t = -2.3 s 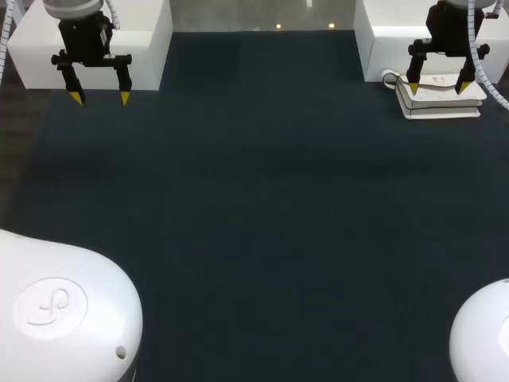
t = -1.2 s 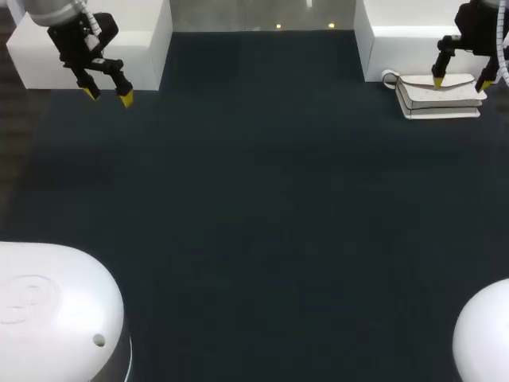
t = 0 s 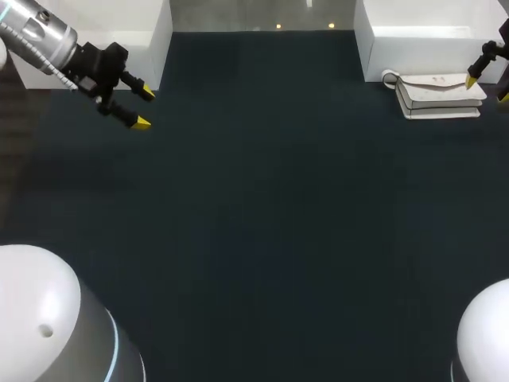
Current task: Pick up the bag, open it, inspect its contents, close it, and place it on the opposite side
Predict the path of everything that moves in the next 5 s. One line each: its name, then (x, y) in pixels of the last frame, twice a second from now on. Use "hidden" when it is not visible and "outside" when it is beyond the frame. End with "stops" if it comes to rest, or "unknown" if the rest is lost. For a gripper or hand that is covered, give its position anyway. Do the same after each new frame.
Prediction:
white handbag: (440, 96) (440, 96) (440, 96) (440, 96) (440, 96) (438, 97) (431, 98) (422, 102) (418, 105) (416, 106) (413, 107)
robot's left gripper: (146, 108) (159, 110) stops
robot's right gripper: (487, 90) (490, 90) (491, 92) (492, 87) (486, 84) (481, 87) (474, 92) (465, 95) (462, 100) (461, 100) (453, 103)

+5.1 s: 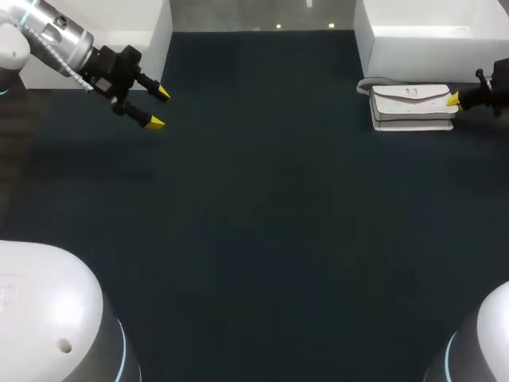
white handbag: (413, 107) (406, 111) (396, 114) (376, 122) (358, 131) (346, 138) (335, 140) (319, 134) (305, 135) (300, 136) (300, 136)
robot's right gripper: (452, 104) (442, 108) (441, 108) (417, 111) (394, 120) (387, 127) (377, 132) (360, 127) (344, 129) (339, 133) (342, 129)

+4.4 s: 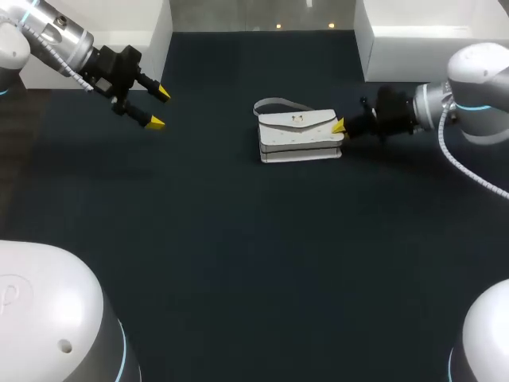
white handbag: (300, 136) (300, 136) (300, 136) (300, 136) (299, 136) (299, 135) (289, 133) (269, 134) (261, 134) stops
robot's right gripper: (339, 131) (342, 129) (340, 131) (340, 128) (337, 126) (337, 128) (327, 127) (307, 127) (298, 127) (295, 127) (301, 108)

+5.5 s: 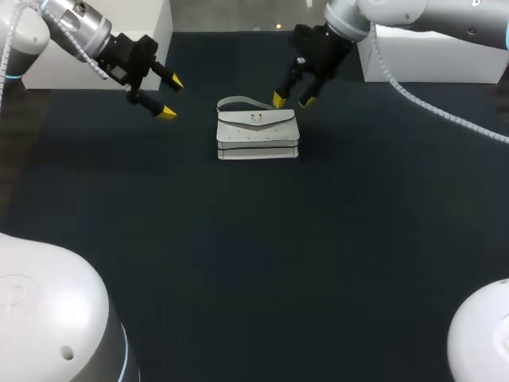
robot's left gripper: (173, 98) (178, 93) (191, 91) (199, 88) (211, 91) (218, 97) (223, 101) (223, 101) (224, 102) (227, 104) (232, 112)
robot's right gripper: (293, 101) (289, 103) (284, 102) (281, 117) (276, 125) (283, 136) stops

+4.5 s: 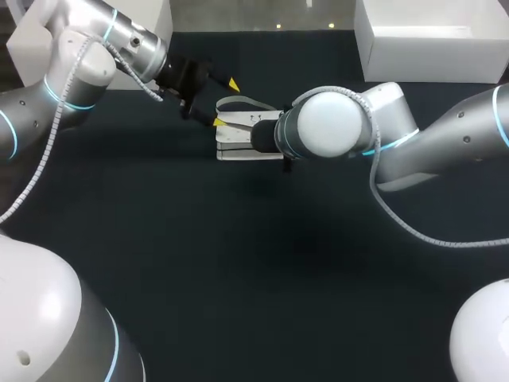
robot's left gripper: (227, 104) (232, 112) (236, 117) (239, 118) (241, 117) (241, 114) (243, 115) (236, 98) (235, 95) (239, 104) (243, 106)

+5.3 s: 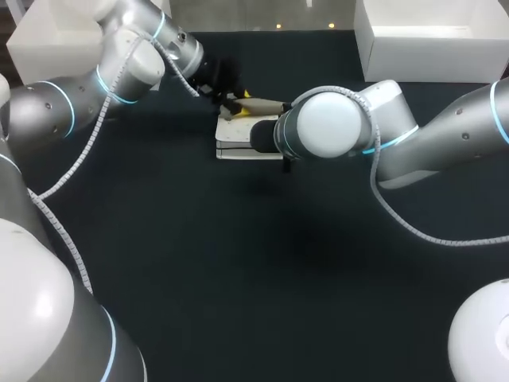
white handbag: (256, 130) (256, 127) (257, 126) (251, 114) (248, 107) (249, 104) (249, 103) (249, 102) (248, 104) (248, 103) (251, 99)
robot's left gripper: (246, 104) (247, 103) (248, 101) (245, 83) (242, 72) (241, 70) (240, 65) stops
robot's right gripper: (280, 137) (280, 137) (282, 138) (281, 120) (283, 102) (278, 89) (277, 86) (271, 85) (269, 100) stops

